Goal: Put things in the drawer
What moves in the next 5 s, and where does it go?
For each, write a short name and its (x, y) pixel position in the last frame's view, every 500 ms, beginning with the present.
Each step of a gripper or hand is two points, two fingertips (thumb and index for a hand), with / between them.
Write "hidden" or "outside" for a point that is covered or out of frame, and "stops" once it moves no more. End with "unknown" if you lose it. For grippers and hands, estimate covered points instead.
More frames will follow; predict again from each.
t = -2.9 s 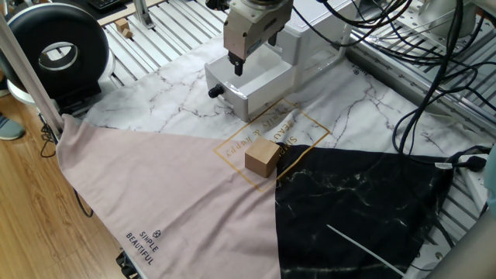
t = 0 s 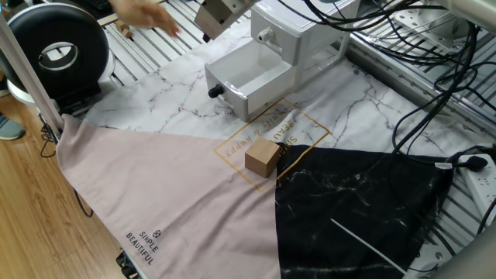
gripper: (215, 27)/(217, 25) (229, 42)/(231, 40) (233, 53)/(235, 51) (235, 59)/(237, 58) (243, 62)/(246, 61) (248, 64)/(251, 63) (251, 62)/(253, 61) (253, 60)/(256, 59) (258, 63)/(261, 61) stops

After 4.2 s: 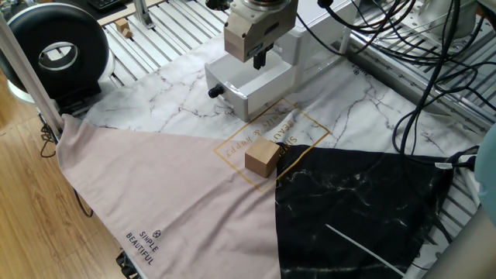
gripper: (260, 63)/(262, 61) (260, 62)/(262, 61) (261, 62)/(263, 60) (261, 63)/(263, 62) (265, 64)/(267, 62) (268, 65)/(270, 63) (267, 67)/(269, 66) (266, 68)/(268, 67) (267, 65)/(270, 63) (265, 73)/(267, 71) (260, 100)/(263, 98)

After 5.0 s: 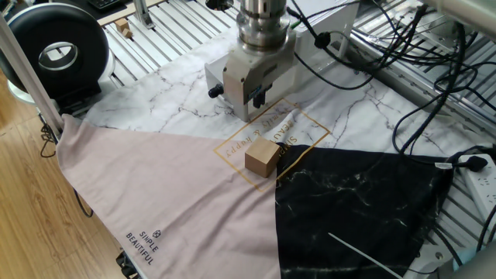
gripper: (260, 102)/(262, 100) (258, 105)/(260, 103) (247, 111)/(255, 101) (233, 118)/(251, 91) (239, 133)/(260, 107) (245, 143)/(262, 124) (247, 148)/(264, 129) (248, 147)/(264, 128) (247, 149)/(263, 131) (252, 153)/(268, 135) (257, 156)/(272, 137)

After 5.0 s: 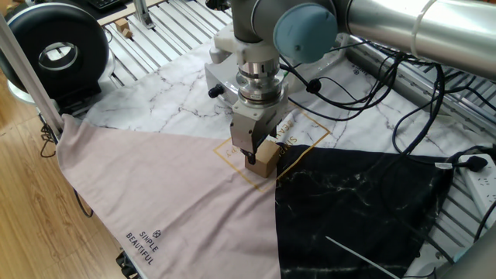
gripper: (257, 156)/(272, 137) (255, 155)/(271, 137) (255, 158)/(271, 140) (254, 159)/(270, 141) (258, 158)/(268, 145) (263, 156)/(268, 149) (265, 153)/(267, 151) (259, 155)/(264, 149) stops

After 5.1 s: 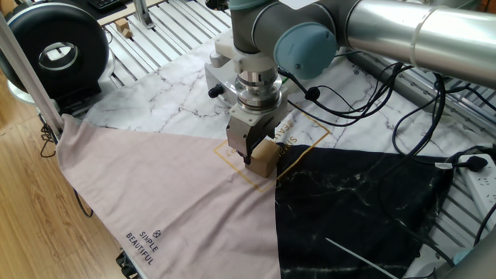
gripper: (261, 148)/(263, 146) (261, 150)/(263, 148) (262, 150)/(264, 148) (262, 151)/(264, 149) (263, 152)/(264, 150) (262, 153)/(264, 151) (261, 153)/(263, 151) (262, 150)/(264, 148) (260, 152)/(266, 146) (249, 160)/(266, 143) (255, 154)/(266, 142)

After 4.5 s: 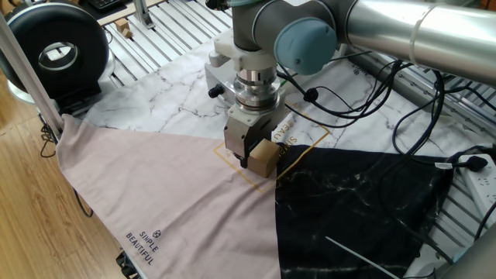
human hand: outside outside outside outside (146, 12)/(146, 22) (177, 29)/(174, 41) (184, 35)/(179, 49) (182, 39)/(177, 53) (174, 13)/(171, 23) outside outside
gripper: (249, 160)/(266, 143) (255, 154)/(266, 142) (252, 148)/(264, 136) (241, 130)/(252, 117) (221, 100)/(224, 96) (197, 82)/(199, 80) (185, 74)/(190, 67) (184, 75)/(188, 67) (193, 85)/(197, 78) (225, 110)/(230, 104) (246, 134)/(257, 121)

